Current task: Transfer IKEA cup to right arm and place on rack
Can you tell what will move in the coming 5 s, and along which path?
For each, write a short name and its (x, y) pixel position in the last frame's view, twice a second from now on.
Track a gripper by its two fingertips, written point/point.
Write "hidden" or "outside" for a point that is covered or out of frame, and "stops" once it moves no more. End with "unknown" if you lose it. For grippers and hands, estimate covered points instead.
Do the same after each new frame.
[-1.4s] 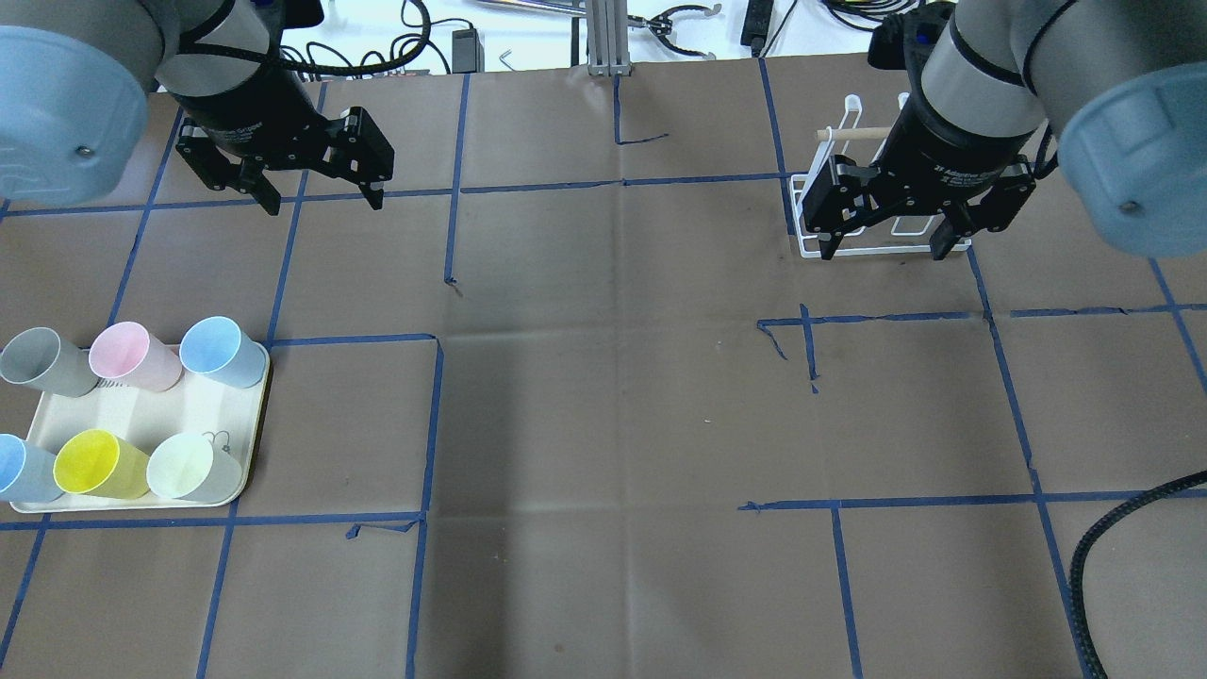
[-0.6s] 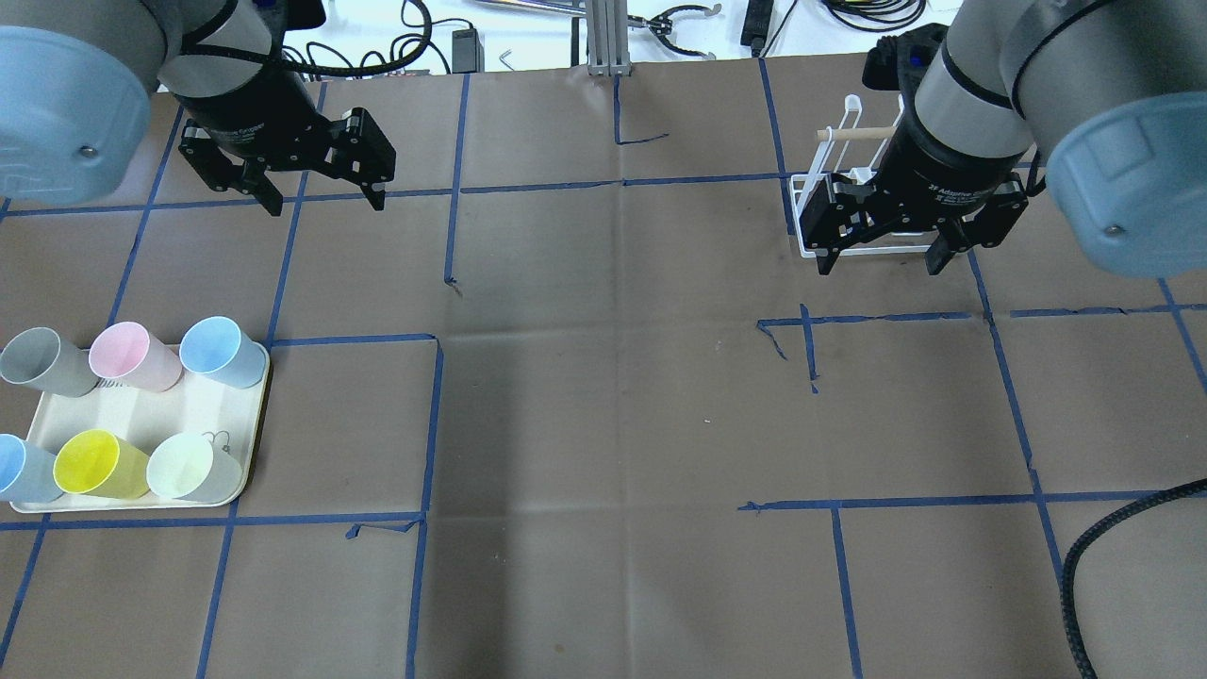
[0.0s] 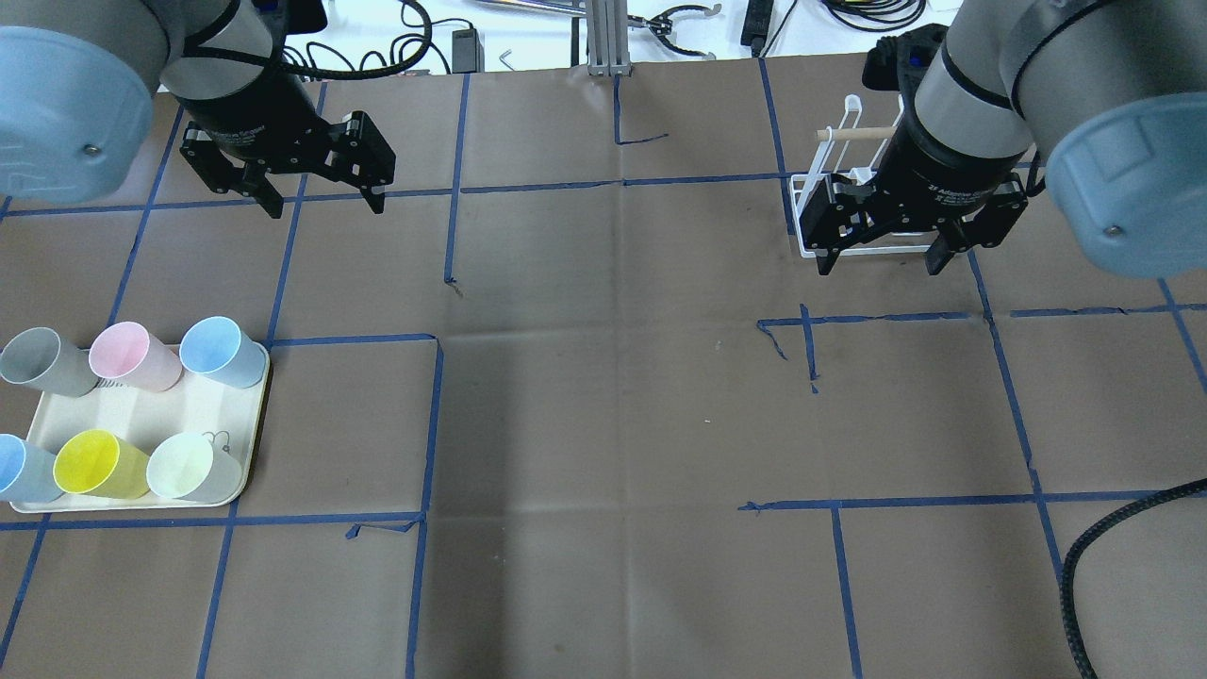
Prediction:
light blue cup: (223, 353) (223, 353) (223, 353) (223, 353) (223, 353) (223, 353) (223, 354) (223, 356) (217, 353) (195, 333) (146, 265)
robot's left gripper: (282, 210)/(375, 206) (236, 226)/(328, 221) (112, 275)/(202, 266) (90, 292)/(174, 284) (147, 317)/(223, 310) (186, 331)/(255, 325) (205, 352)/(272, 347) (206, 353)/(268, 349) (230, 353)/(242, 352) (212, 326)/(214, 326) (147, 251)/(149, 251)
robot's right gripper: (824, 268)/(923, 268) (824, 268)/(923, 269) (824, 268)/(922, 269) (824, 268)/(921, 269) (824, 268)/(922, 269) (824, 269)/(921, 269) (797, 243)/(890, 249) (744, 159)/(827, 195) (698, 111)/(763, 168) (690, 86)/(731, 163) (699, 98)/(727, 178)

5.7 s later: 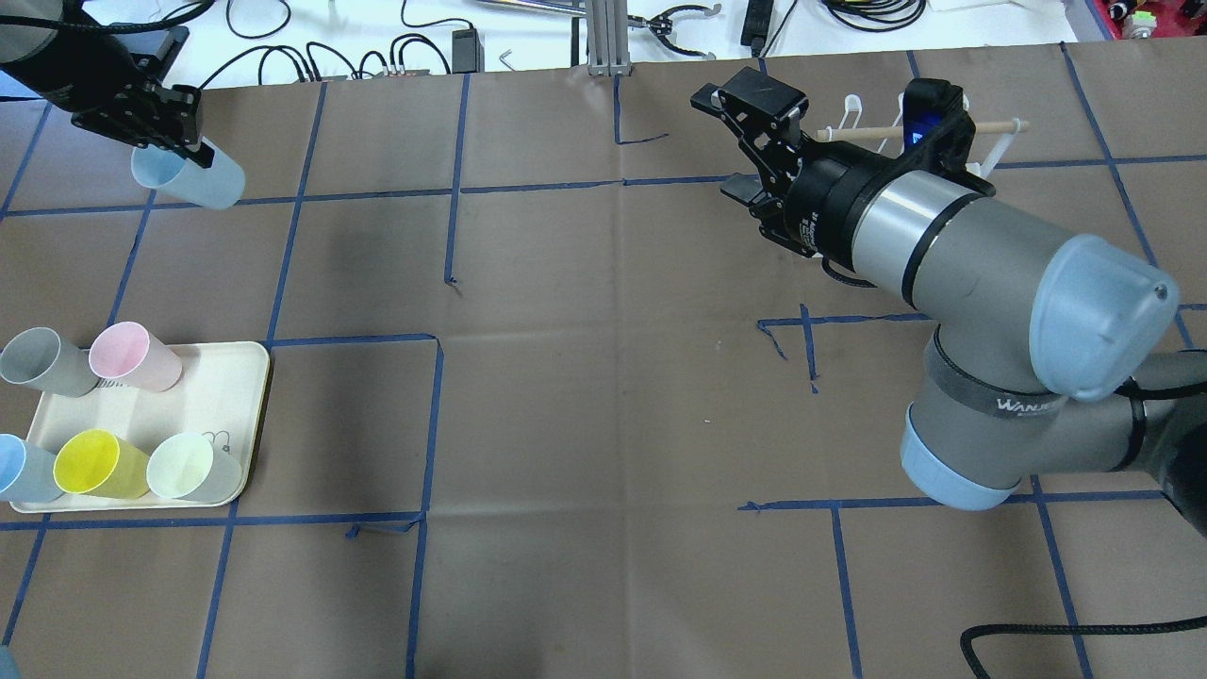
light blue cup: (189, 174) (299, 107) (401, 59) (493, 78) (581, 121) (606, 134) stops
robot's left gripper: (204, 158)/(206, 158) (306, 98)/(308, 98) (412, 54)/(413, 54) (513, 100)/(514, 100) (583, 150)/(584, 151) (607, 167)/(608, 168) stops
robot's right gripper: (701, 97)/(726, 178) (711, 86)/(728, 171) (718, 92)/(726, 181) (727, 115)/(721, 207) (727, 121)/(721, 212) (713, 120)/(709, 210) (688, 105)/(687, 193) (664, 94)/(664, 183) (637, 86)/(639, 175) (623, 82)/(627, 170) (617, 92)/(621, 163)

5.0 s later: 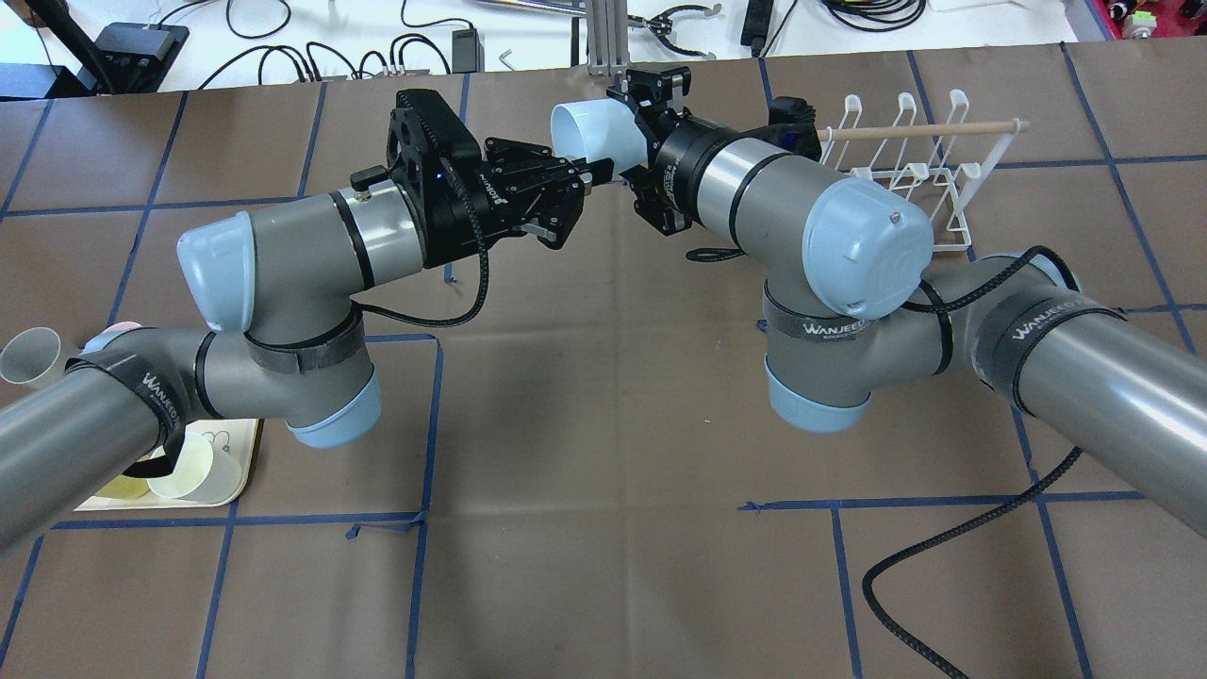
light blue cup: (605, 134) (605, 134) (604, 135) (611, 132) (686, 103) (781, 74) (849, 57) (857, 48) (857, 52) (861, 68) (852, 98)
robot's left gripper: (608, 166)/(609, 167) (607, 164)/(610, 167) (588, 146)/(619, 179) (538, 116)/(591, 171) (445, 87)/(502, 130) (355, 92)/(421, 115) (317, 134)/(390, 143) (311, 161)/(392, 161) (259, 215)/(354, 212) (221, 240)/(319, 235) (110, 296)/(208, 284)
robot's right gripper: (617, 92)/(621, 163) (615, 95)/(619, 158) (615, 95)/(619, 158) (619, 90)/(624, 153) (698, 47)/(713, 104) (778, 24)/(810, 67) (844, 11)/(891, 31) (843, 7)/(893, 12) (836, 21)/(885, 23) (845, 38)/(892, 40) (841, 54)/(888, 57)

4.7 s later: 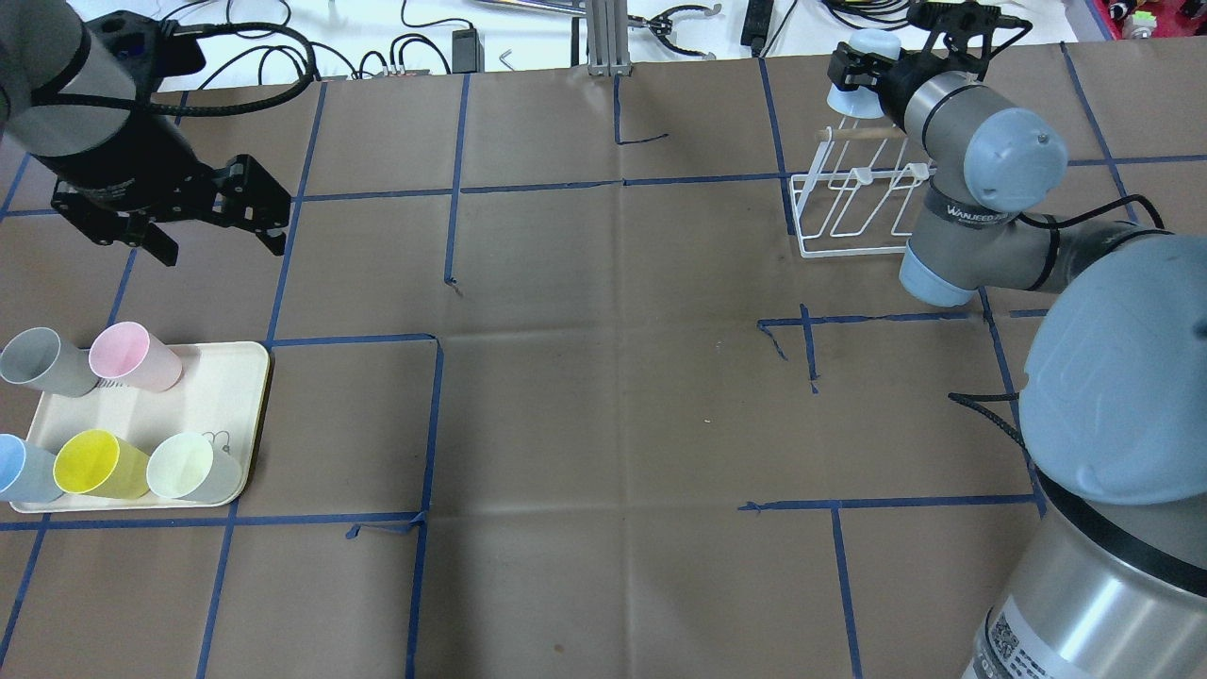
light blue cup: (862, 77) (845, 114) (841, 124) (843, 125) (846, 126) (847, 126) hidden (853, 126) stops
white cup: (194, 470) (194, 470) (194, 470) (194, 470) (194, 470) (194, 470) (194, 470) (174, 464) (141, 424) (72, 335) (106, 213)
robot's left gripper: (179, 257)/(277, 248) (65, 340)/(163, 327) (62, 413)/(154, 400) (120, 437)/(202, 431) (155, 453)/(230, 450) (171, 458)/(243, 455) (175, 462)/(237, 459) (197, 463)/(202, 463) (171, 424)/(173, 423) (85, 326)/(87, 326) (105, 196)/(107, 196)
robot's right gripper: (842, 49)/(889, 52) (836, 54)/(895, 58) (837, 33)/(905, 37) outside/(917, 8) outside/(902, 16) (801, 0)/(848, 61) (780, 28)/(802, 108) (767, 36)/(768, 126) (772, 41)/(759, 136) stops

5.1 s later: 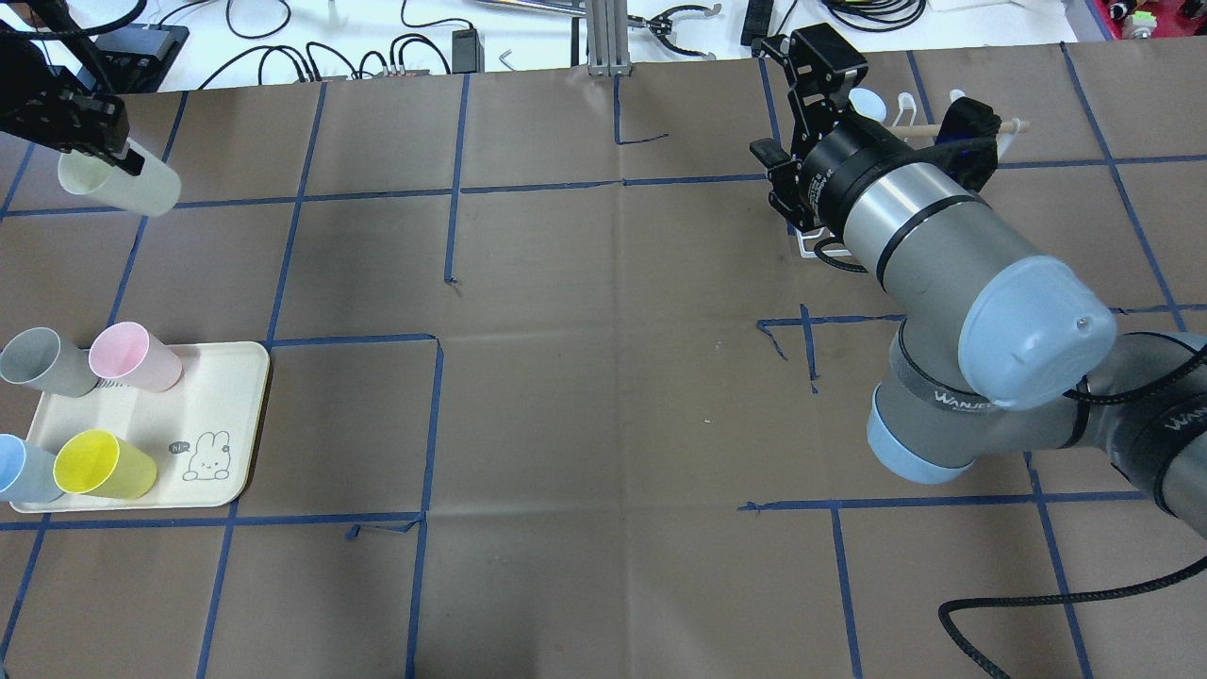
white cup: (121, 177) (271, 80) (406, 31) (504, 44) (568, 91) (603, 119) (615, 131) stops
robot's left gripper: (134, 165)/(136, 165) (276, 64)/(278, 64) (412, 16)/(413, 17) (523, 61)/(525, 62) (566, 119)/(568, 121) (606, 148)/(607, 150) (609, 161)/(610, 163) stops
robot's right gripper: (772, 45)/(759, 139) (771, 47)/(759, 140) (767, 57)/(756, 148) (764, 61)/(754, 151) (736, 89)/(730, 177) (698, 99)/(692, 189) (671, 90)/(666, 181) (647, 79)/(644, 169) (635, 79)/(634, 169) (626, 87)/(626, 170) (621, 95)/(622, 159)

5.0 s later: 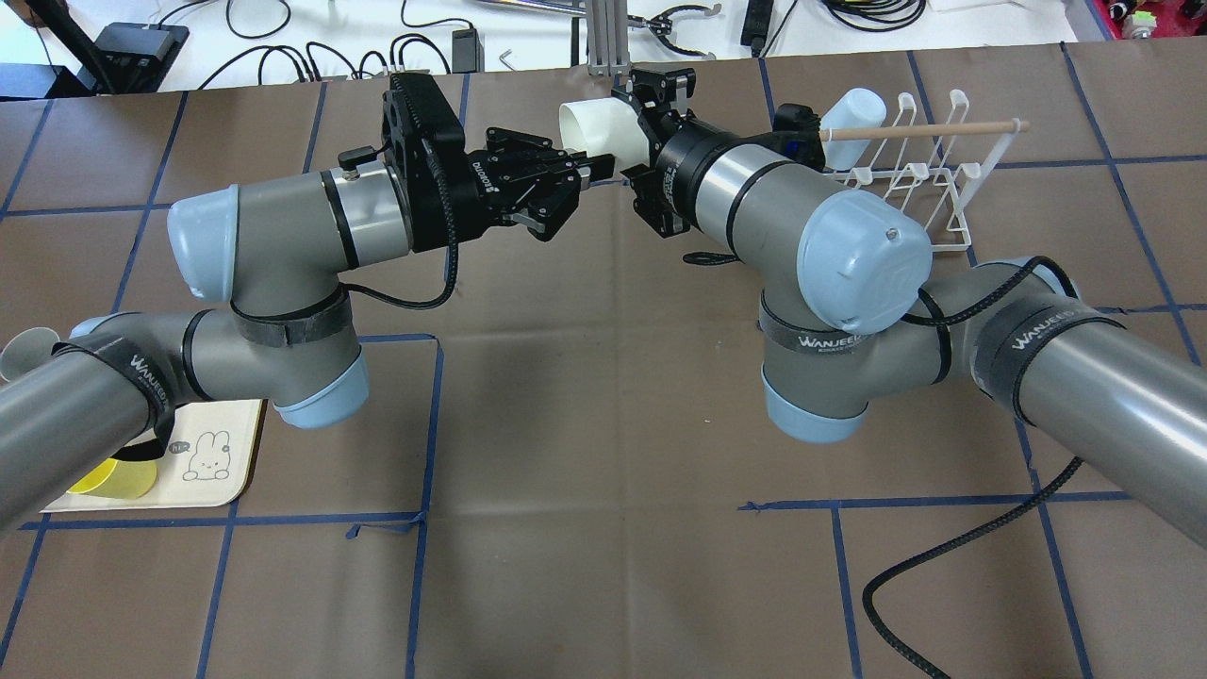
white cup: (613, 132) (611, 129) (611, 123) (679, 84) (786, 51) (850, 46) (914, 40) (969, 39) (969, 58) (969, 77) (950, 113)
robot's left gripper: (609, 160)/(611, 163) (593, 141)/(617, 170) (550, 121)/(594, 172) (443, 88)/(491, 128) (377, 61)/(436, 80) (348, 79)/(416, 81) (326, 114)/(404, 110) (285, 181)/(373, 177) (257, 211)/(351, 208) (257, 214)/(351, 209) (280, 216)/(374, 211)
robot's right gripper: (621, 95)/(622, 159) (620, 93)/(621, 157) (622, 83)/(622, 147) (688, 40)/(692, 103) (794, 6)/(814, 58) (888, 13)/(924, 48) (937, 5)/(982, 26) (959, 0)/(1007, 13) (965, 20)/(1012, 30) (952, 51)/(999, 61) (947, 54)/(1011, 69)

